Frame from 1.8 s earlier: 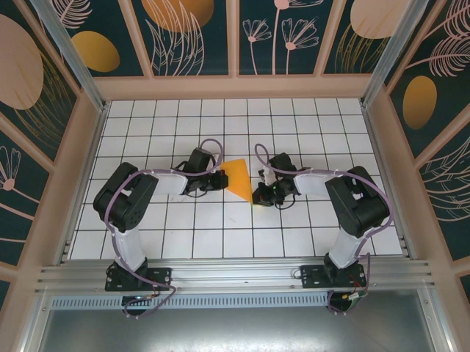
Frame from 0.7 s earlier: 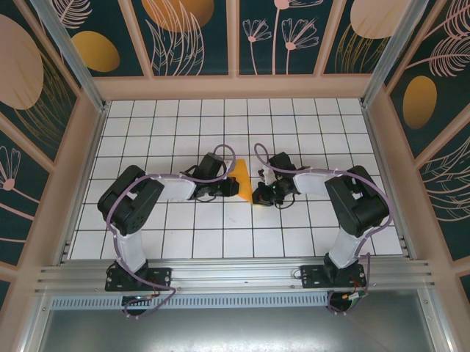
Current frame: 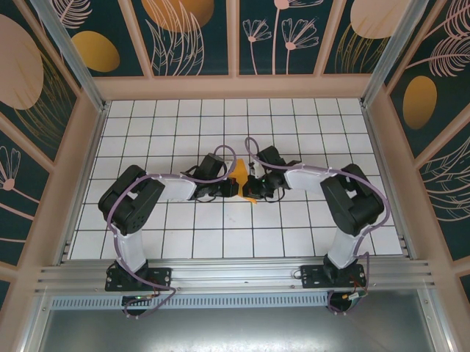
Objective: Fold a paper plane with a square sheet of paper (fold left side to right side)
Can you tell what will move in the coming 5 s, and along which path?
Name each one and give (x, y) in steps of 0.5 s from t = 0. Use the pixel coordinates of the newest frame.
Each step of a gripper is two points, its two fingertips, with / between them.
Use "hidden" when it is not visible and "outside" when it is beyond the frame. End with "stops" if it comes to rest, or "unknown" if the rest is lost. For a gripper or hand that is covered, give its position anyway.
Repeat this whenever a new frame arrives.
robot's left gripper: (237, 189)/(237, 189) (237, 189)/(237, 189) (237, 189)/(237, 189) (228, 166)/(234, 165) (216, 176)/(223, 173) (216, 177)/(223, 174) (220, 183)/(226, 179) (226, 184)/(232, 179) (225, 181)/(232, 177) (229, 180)/(235, 176) (234, 175)/(239, 171)
robot's right gripper: (244, 195)/(244, 196) (244, 198)/(245, 198) (259, 202)/(259, 202) (257, 181)/(265, 182) (243, 181)/(248, 180) (244, 182)/(245, 182) (246, 179)/(246, 179) (247, 180)/(248, 180) (250, 179)/(250, 178) (250, 179)/(252, 179) (251, 169)/(260, 166)

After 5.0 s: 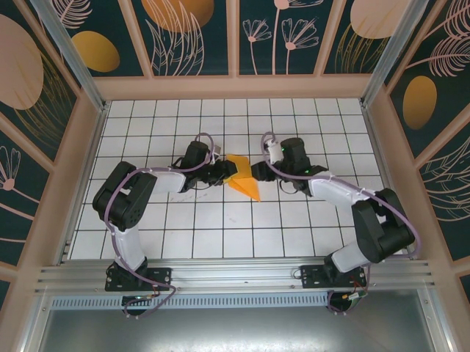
robot's right gripper: (252, 169)/(261, 166) (243, 194)/(254, 189) (245, 191)/(253, 188) (250, 188)/(250, 188) (246, 188)/(247, 188) (246, 192)/(246, 192) (247, 191)/(247, 191) (247, 192)/(247, 192) (247, 188)/(251, 188) (247, 181)/(251, 181) (247, 184)/(249, 184)

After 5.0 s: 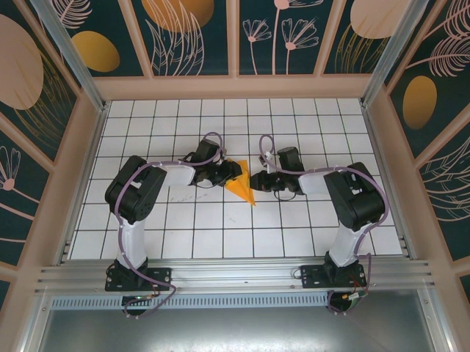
robot's left gripper: (235, 178)/(241, 174) (235, 178)/(241, 174) (235, 178)/(241, 174) (235, 178)/(241, 174) (234, 168)/(239, 166) (245, 175)/(249, 173) stops
robot's right gripper: (247, 184)/(249, 184) (250, 183)/(250, 183) (251, 183)/(251, 183) (251, 184)/(251, 184) (251, 184)/(251, 184) (250, 184)/(251, 184) (250, 184)/(251, 184) (252, 178)/(257, 178) (246, 192)/(248, 192) (248, 196)/(251, 196) (248, 199)/(251, 199)

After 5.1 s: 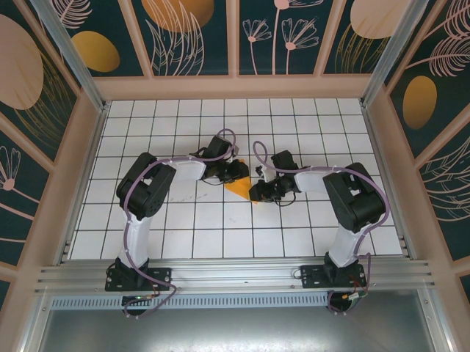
robot's left gripper: (243, 177)/(247, 175) (243, 177)/(247, 175) (243, 177)/(247, 175) (243, 177)/(247, 175) (243, 176)/(248, 174) (242, 173)/(245, 172) (247, 183)/(249, 182) (245, 187)/(247, 186) (244, 185)/(245, 185) (236, 175)/(237, 175) (227, 164)/(228, 164)

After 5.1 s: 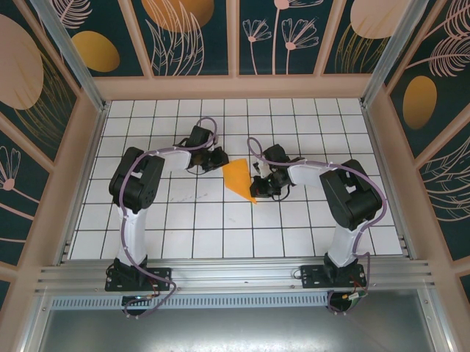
orange folded paper: (238, 178) (238, 178) (238, 179) (239, 179) (239, 178) (241, 178) (242, 178) (244, 173) (249, 149) (256, 124) (258, 126)
robot's left gripper: (225, 162)/(226, 162) (214, 156)/(216, 155) (207, 168)/(213, 165) (223, 178)/(231, 174) (224, 174)/(231, 169) (229, 172)/(236, 166) (235, 166)/(240, 162) (239, 160)/(240, 160) (246, 124)/(246, 124) (253, 105)/(253, 105) (254, 107)/(254, 107)
robot's right gripper: (253, 196)/(253, 196) (253, 196)/(253, 196) (253, 184)/(260, 184) (248, 177)/(256, 177) (248, 174)/(248, 174) (251, 173)/(251, 173) (252, 175)/(252, 175) (263, 164)/(271, 165) (281, 152)/(291, 156) (272, 144)/(275, 141) (268, 130)/(268, 129)

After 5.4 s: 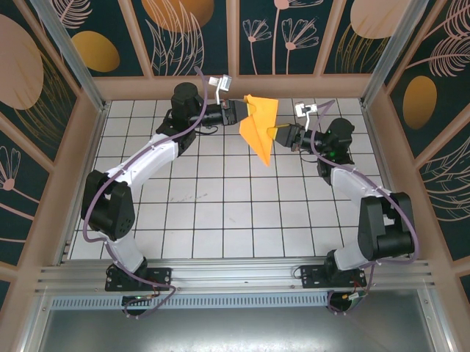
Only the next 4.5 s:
orange folded paper: (259, 127) (265, 121) (269, 147) (265, 171) (266, 177) (267, 177) (268, 177) (264, 177) (248, 180) (249, 184)
robot's left gripper: (254, 109)/(254, 109) (217, 108)/(229, 108) (181, 120)/(197, 119) (176, 121)/(192, 120) (186, 130)/(201, 128) (220, 158)/(231, 153) (247, 165)/(256, 159) (250, 164)/(250, 164) (236, 167)/(236, 167) (237, 172)/(237, 172)
robot's right gripper: (268, 130)/(268, 129) (271, 125)/(272, 125) (266, 149)/(267, 149) (265, 174)/(265, 173) (250, 184)/(261, 175) (268, 155)/(288, 152) (290, 153)/(309, 158) (287, 155)/(302, 159) (273, 164)/(280, 165) (257, 169)/(261, 170)

